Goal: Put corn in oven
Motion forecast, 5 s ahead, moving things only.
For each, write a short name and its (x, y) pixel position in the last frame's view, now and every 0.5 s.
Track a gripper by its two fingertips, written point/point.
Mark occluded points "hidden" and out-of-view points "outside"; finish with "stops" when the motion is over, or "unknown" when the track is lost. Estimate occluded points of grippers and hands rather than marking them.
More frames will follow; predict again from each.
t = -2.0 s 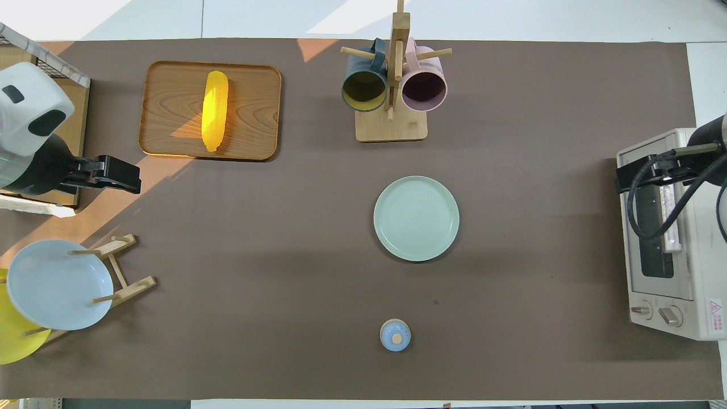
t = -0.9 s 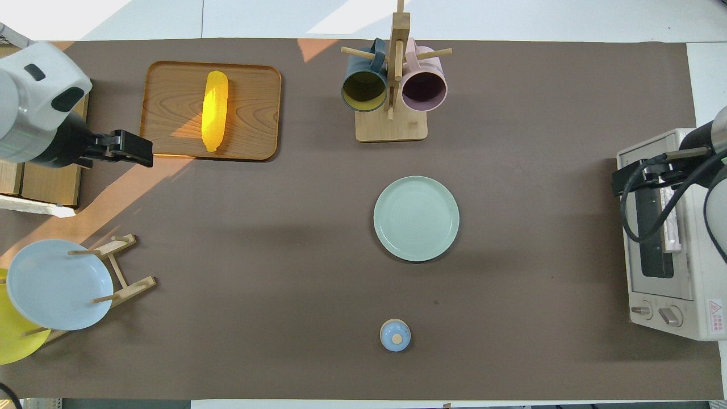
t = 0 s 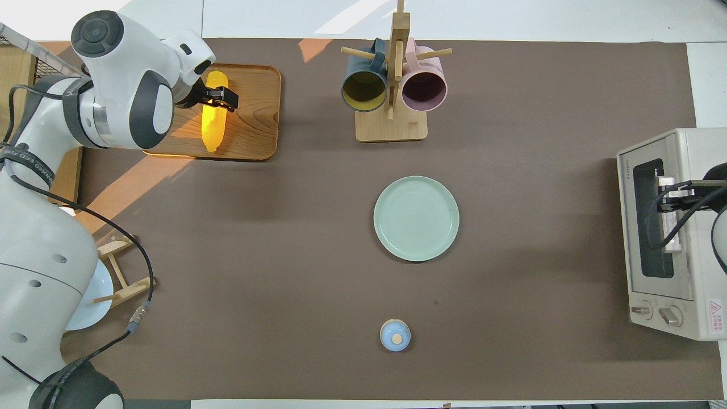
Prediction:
yellow corn cob: (215, 110) (215, 110) (214, 111) (215, 113) (252, 143) (360, 212) (409, 226) (415, 224) (416, 224) hidden (416, 224)
toaster oven glass door: (653, 218) (653, 218) (653, 218) (642, 218) (606, 220) (591, 223) stops
robot's left gripper: (228, 104)/(189, 102) (234, 112)/(197, 108) (224, 113)/(202, 111) (219, 113)/(195, 111) (268, 143)/(242, 145) (374, 208)/(349, 208) (421, 225)/(397, 225) (427, 217)/(392, 218) (345, 165)/(300, 171) (206, 131)/(154, 133) (137, 167)/(76, 171)
robot's right gripper: (664, 205)/(663, 205) (667, 211)/(666, 211) (672, 215)/(672, 215) (647, 215)/(647, 215) (571, 213)/(571, 213) (546, 212)/(546, 212) (527, 205)/(527, 205) (511, 196)/(510, 196) (478, 190)/(477, 191) (378, 193)/(363, 192) (383, 201)/(364, 200)

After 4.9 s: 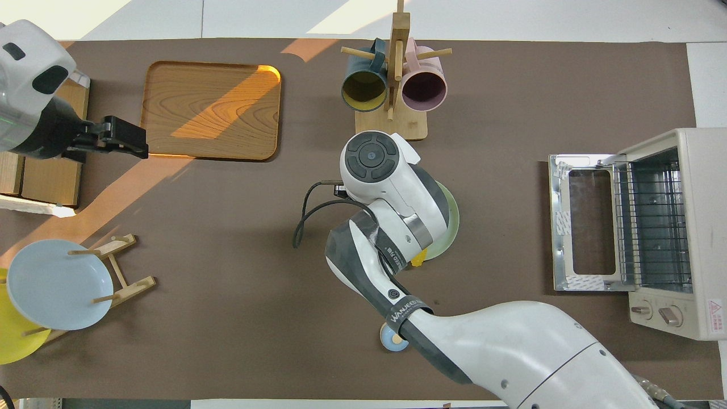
yellow corn cob: (416, 224) hidden hidden hidden (613, 213) (666, 228) hidden hidden hidden (668, 228) (668, 228)
pale green plate: (416, 218) (417, 216) (429, 204) (522, 196) (602, 205) hidden hidden hidden hidden (655, 219) (655, 219)
robot's left gripper: (141, 149)/(82, 154) (146, 184)/(87, 187) (139, 187)/(79, 185) (136, 184)/(75, 182) (138, 186)/(78, 183) (139, 187)/(79, 184) (138, 188)/(78, 185) (131, 187)/(71, 185) stops
robot's right gripper: (381, 198)/(363, 197) (385, 210)/(372, 210) (397, 200)/(395, 200) (464, 186)/(463, 187) (565, 196)/(564, 196) (608, 211)/(607, 211) (610, 219)/(609, 219) (614, 214)/(603, 215) (586, 200)/(580, 201) (537, 214)/(537, 214) (544, 220)/(544, 220)

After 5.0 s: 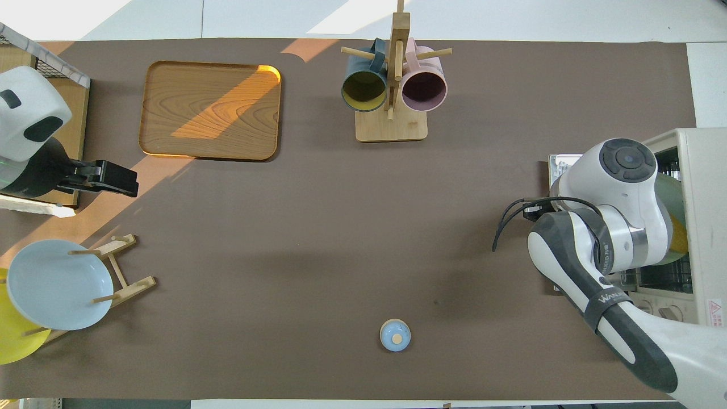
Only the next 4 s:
pale green plate: (655, 219) (655, 219) hidden hidden (675, 219) stops
toaster oven glass door: (591, 223) (593, 222) (623, 217) (640, 218) (651, 218) stops
robot's right gripper: (544, 220)/(544, 220) (552, 219)/(551, 219) (609, 212)/(609, 212) (651, 211)/(651, 211) (684, 221)/(671, 223) (695, 197)/(639, 207) (689, 193)/(628, 202) (676, 197)/(616, 206) (688, 195)/(627, 202)

